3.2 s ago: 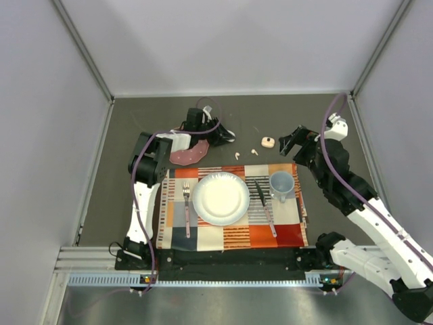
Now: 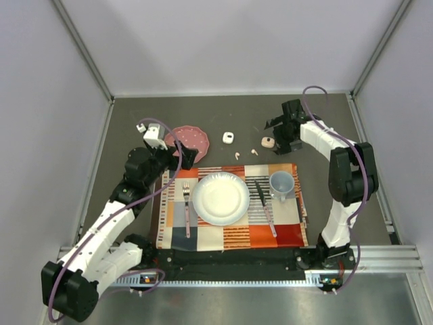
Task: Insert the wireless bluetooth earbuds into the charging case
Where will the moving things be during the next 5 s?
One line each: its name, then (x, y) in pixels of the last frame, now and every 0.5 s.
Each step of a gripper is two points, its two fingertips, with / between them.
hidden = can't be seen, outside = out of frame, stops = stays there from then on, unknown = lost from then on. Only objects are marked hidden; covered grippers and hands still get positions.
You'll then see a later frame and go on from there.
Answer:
robot's right gripper: (267, 130)/(274, 150) (273, 122)/(274, 142) (269, 132)/(270, 149) (272, 135)/(273, 149) (275, 130)/(277, 144) (269, 135)/(272, 149) (272, 140)/(273, 147) (280, 130)/(283, 135) (274, 125)/(286, 130) (268, 132)/(278, 140) (269, 134)/(276, 146)

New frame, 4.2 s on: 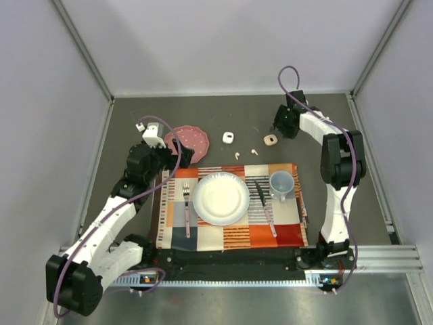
pale pink charging case: (271, 140) (270, 140) (268, 140) (268, 139) (268, 139) (268, 139) (268, 139) (268, 139) (267, 139) (265, 136) (267, 117)
robot's right gripper: (272, 131)/(283, 136) (268, 132)/(277, 141) (271, 133)/(277, 146) (269, 130)/(272, 144) (272, 135)/(274, 148) (272, 134)/(273, 146) (271, 136)/(272, 146) (269, 134)/(271, 146) (269, 137)/(271, 145) (265, 135)/(266, 143) (270, 112)/(271, 120)

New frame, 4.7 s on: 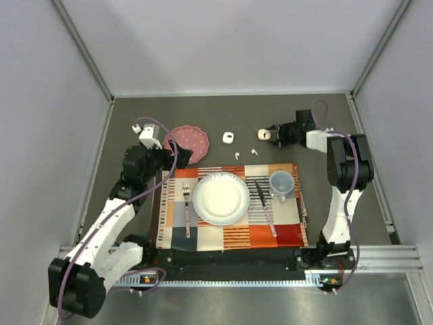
pale pink charging case: (264, 135) (265, 115) (247, 136) (226, 149) (215, 156) (212, 158) stops
robot's left gripper: (171, 151)/(191, 151) (178, 148)/(195, 151) (189, 153)/(201, 166) (197, 159)/(207, 181) (203, 159)/(214, 178) (202, 155)/(214, 172) (204, 154)/(215, 167) (209, 155)/(218, 165) (209, 155)/(218, 166) (209, 152)/(218, 164) (213, 155)/(220, 164)
robot's right gripper: (267, 131)/(267, 139) (267, 107)/(268, 115) (250, 132)/(251, 139) (227, 145)/(228, 152) (215, 150)/(216, 157) (215, 153)/(216, 159) stops

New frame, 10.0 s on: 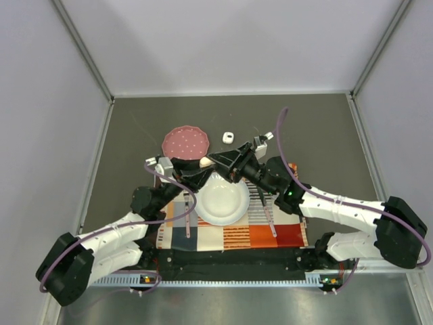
pale pink charging case: (207, 162) (202, 165) (201, 173) (204, 175) (204, 176) (202, 176) (201, 176) (198, 177) (196, 177) (192, 176) (190, 177)
robot's left gripper: (212, 158)/(216, 163) (206, 161)/(209, 167) (205, 171)/(208, 177) (210, 172)/(212, 179) (209, 173)/(211, 179) (208, 174)/(210, 180) (208, 178)/(210, 185) (205, 178)/(207, 185) (202, 176)/(205, 183) (199, 175)/(202, 182) (196, 175)/(199, 183)
robot's right gripper: (208, 156)/(209, 162) (216, 143)/(225, 144) (214, 169)/(225, 156) (210, 178)/(220, 164) (207, 178)/(217, 165) (206, 178)/(217, 165) (205, 168)/(217, 157) (224, 156)/(243, 147) (243, 155)/(262, 147) (249, 150)/(262, 143) (252, 149)/(260, 143)

